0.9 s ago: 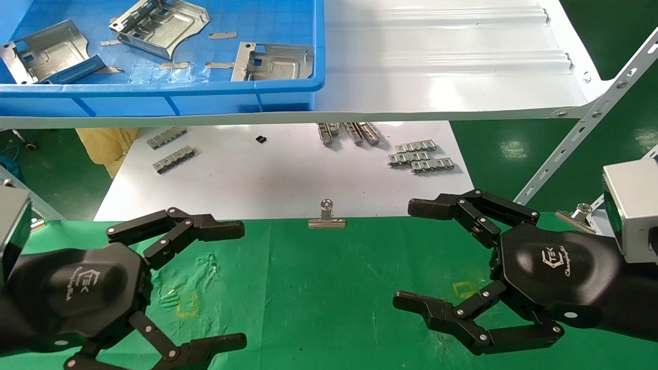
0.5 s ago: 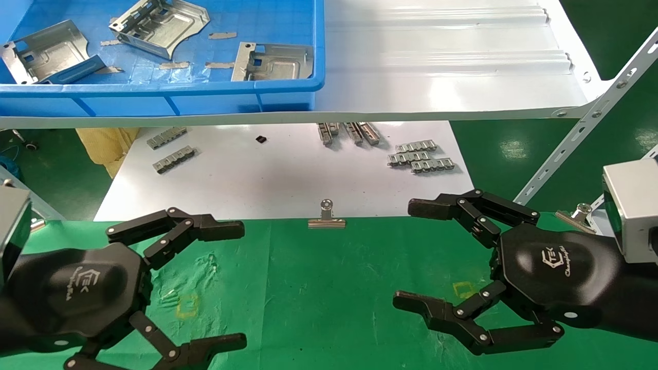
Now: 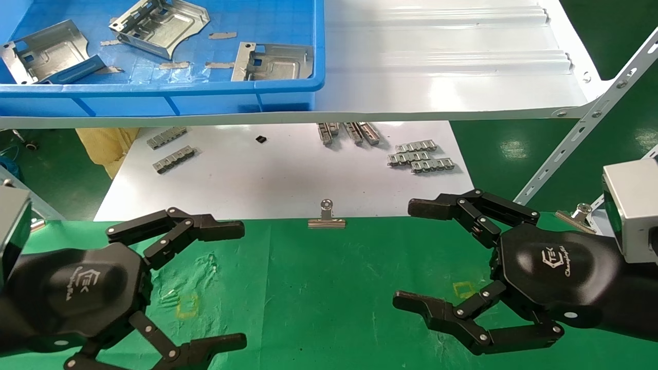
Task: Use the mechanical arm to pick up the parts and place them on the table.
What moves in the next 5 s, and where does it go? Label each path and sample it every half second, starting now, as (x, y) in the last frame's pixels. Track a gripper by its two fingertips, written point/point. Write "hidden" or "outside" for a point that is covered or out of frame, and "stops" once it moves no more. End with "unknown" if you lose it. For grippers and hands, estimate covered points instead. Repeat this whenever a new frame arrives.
stamped metal bracket: (160, 25) (160, 25) (160, 25) (160, 25) (160, 25) (160, 25) (161, 25) (164, 19) (170, 5) (183, 93) (197, 208)
robot's left gripper: (232, 336)/(232, 244) (232, 336)/(232, 244) (232, 334)/(231, 242) (241, 205)/(225, 139) (210, 14)/outside (168, 15)/outside (161, 12)/outside (155, 9)/(139, 2) outside (209, 38)/(206, 29) (203, 176)/(202, 168)
robot's right gripper: (399, 296)/(409, 204) (397, 292)/(407, 206) (389, 276)/(397, 216) (385, 254)/(388, 232) (385, 245)/(386, 240) (385, 246)/(386, 239) (385, 257)/(390, 229) (391, 280)/(400, 213) (398, 294)/(408, 205) stops

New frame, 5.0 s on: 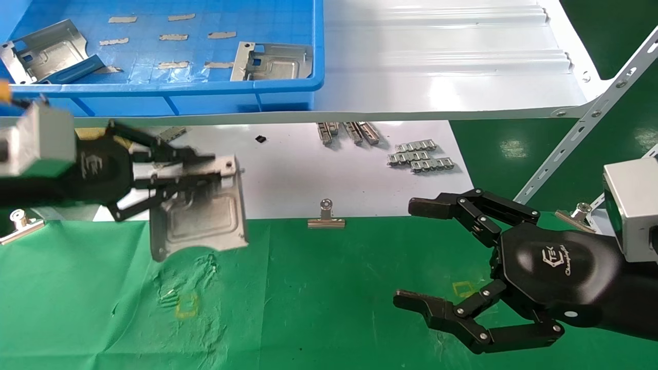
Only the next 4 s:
stamped metal bracket: (197, 208) (194, 238) (192, 269) (189, 294) stops
robot's left gripper: (203, 176)/(202, 168) (194, 248)/(193, 241) (195, 269)/(195, 262) (195, 259)/(194, 241) (193, 265)/(191, 228) (204, 260)/(197, 212) (216, 257)/(206, 203) (226, 270)/(216, 206) (232, 321)/(229, 235)

